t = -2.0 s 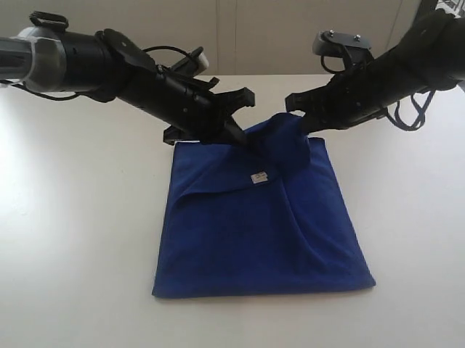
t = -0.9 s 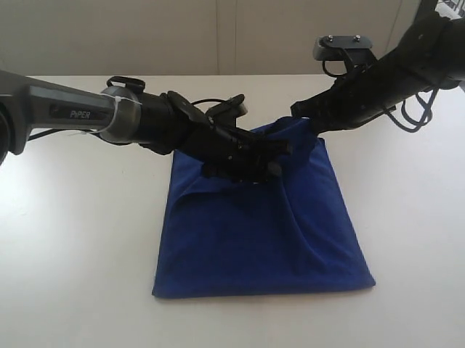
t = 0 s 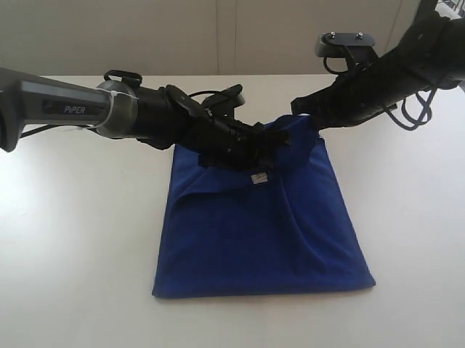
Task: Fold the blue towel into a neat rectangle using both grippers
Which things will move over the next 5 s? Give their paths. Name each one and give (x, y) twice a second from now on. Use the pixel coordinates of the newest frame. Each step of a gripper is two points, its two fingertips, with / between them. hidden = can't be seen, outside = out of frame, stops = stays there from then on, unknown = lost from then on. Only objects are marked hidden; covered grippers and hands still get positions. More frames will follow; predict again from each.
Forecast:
blue towel: (259, 219) (260, 219) (260, 219) (260, 219) (260, 219) (260, 219) (261, 220) (261, 217) (258, 207) (257, 202) (263, 217)
robot's left gripper: (271, 165)/(273, 164) (252, 161)/(271, 152) (256, 166)/(276, 155) (267, 175)/(287, 165) (264, 181)/(284, 171) (265, 176)/(285, 166) (273, 179)/(280, 175) (266, 177)/(270, 175) (170, 131)/(174, 132) (132, 128)/(136, 130) (123, 187)/(128, 191)
robot's right gripper: (312, 126)/(313, 126) (318, 125)/(319, 125) (317, 126)/(318, 126) (317, 126)/(318, 126) (317, 126)/(318, 126) (317, 126)/(318, 126) (317, 126)/(318, 126) (318, 127)/(319, 127) (346, 106)/(347, 106) (376, 114)/(377, 113) (455, 164)/(456, 163)

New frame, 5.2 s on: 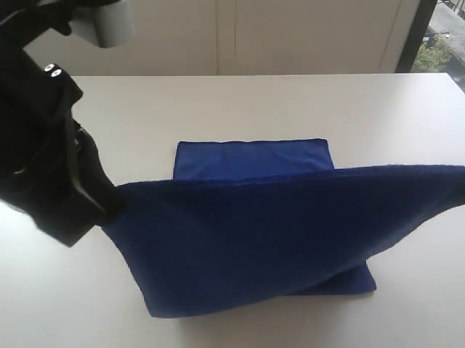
blue towel: (265, 223) (270, 236) (263, 260) (271, 267) (266, 253) (265, 243) (267, 220) (268, 197) (267, 185) (263, 183) (262, 182)
robot's left gripper: (107, 205)/(112, 209) (98, 216)/(103, 220) (77, 241)/(82, 246) (92, 230)/(98, 234) (119, 172)/(124, 176) (144, 159)/(149, 163) (146, 123)/(151, 127) (146, 103)/(151, 106) (141, 82)/(146, 86) (156, 83)/(161, 86) (161, 69)/(166, 72)
robot's right gripper: outside outside (449, 235)/(450, 233) (458, 235)/(459, 233) (432, 192)/(433, 191) (397, 163)/(398, 162) (408, 119)/(409, 118) (404, 98)/(406, 97) (398, 79)/(399, 77) (379, 88)/(380, 87) (377, 74)/(378, 73)

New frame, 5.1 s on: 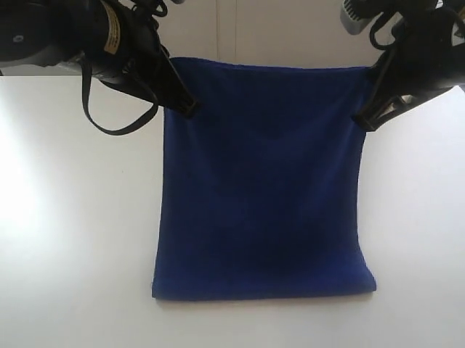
blue towel: (262, 182) (260, 190) (259, 190) (259, 193) (259, 196) (260, 198) (260, 200) (259, 204) (259, 208) (258, 211) (258, 213)
robot's left gripper: (160, 68)/(165, 71) (167, 82)/(172, 85) (166, 84)/(171, 87) (167, 90)/(171, 92) (179, 93)/(183, 95) (181, 97)/(184, 99) (190, 100)/(193, 101) (177, 107)/(180, 108) (180, 122)/(184, 124) (169, 117)/(194, 128) (146, 100)/(166, 108)
robot's right gripper: (376, 77)/(377, 76) (366, 93)/(367, 92) (362, 88)/(362, 87) (342, 110)/(343, 109) (351, 89)/(351, 88) (343, 110)/(344, 110) (353, 92)/(353, 92) (331, 109)/(332, 109) (326, 123)/(327, 122) (316, 132)/(335, 110) (332, 91)/(337, 87)

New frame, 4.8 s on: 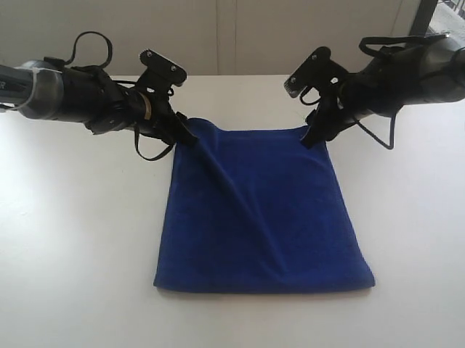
robot's left gripper: (164, 116)/(191, 128) (137, 112)/(140, 112) (179, 154)/(181, 154) (176, 169)/(192, 165) (178, 173)/(197, 168) (179, 172)/(198, 166) (187, 169)/(189, 168) (184, 168)/(186, 168) (174, 162)/(176, 161) (186, 173)/(188, 173) (179, 176)/(198, 169)
robot's right gripper: (314, 127)/(335, 105) (338, 100)/(338, 100) (318, 129)/(318, 129) (313, 152)/(314, 152) (312, 149)/(312, 149) stops

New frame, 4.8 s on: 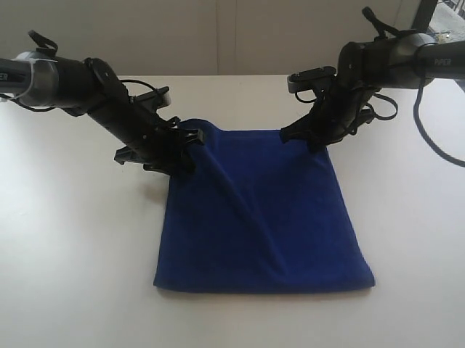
blue towel: (258, 213) (258, 213) (257, 213) (254, 213) (253, 212) (253, 212) (253, 212) (253, 212) (252, 213) (250, 215) (249, 215)
robot's left gripper: (179, 175)/(197, 169) (178, 176)/(198, 169) (177, 175)/(196, 170) (174, 172)/(194, 166) (179, 171)/(190, 168) (183, 170)/(185, 169) (183, 169)/(185, 169) (179, 164)/(181, 163) (196, 176)/(198, 176) (173, 185)/(175, 185) (166, 187)/(168, 187)

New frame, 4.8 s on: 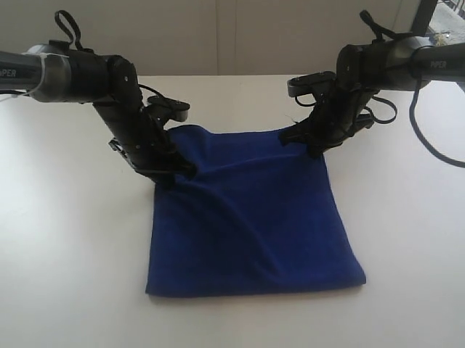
robot's left gripper: (168, 187)/(170, 188) (167, 157)/(169, 158) (186, 152)/(188, 153) (177, 164)/(179, 165) (168, 158)/(169, 159) (158, 173)/(160, 173) (167, 190)/(178, 190) (164, 192)/(184, 191) (170, 193)/(175, 193) (148, 195)/(152, 195) (142, 166)/(169, 171)
robot's right gripper: (311, 156)/(311, 156) (311, 156)/(311, 156) (311, 155)/(311, 155) (310, 155)/(310, 155) (310, 155)/(311, 155) (310, 155)/(311, 155) (310, 155)/(311, 155) (310, 155)/(311, 155) (310, 155)/(311, 155) (310, 155)/(310, 155) (309, 135)/(309, 135)

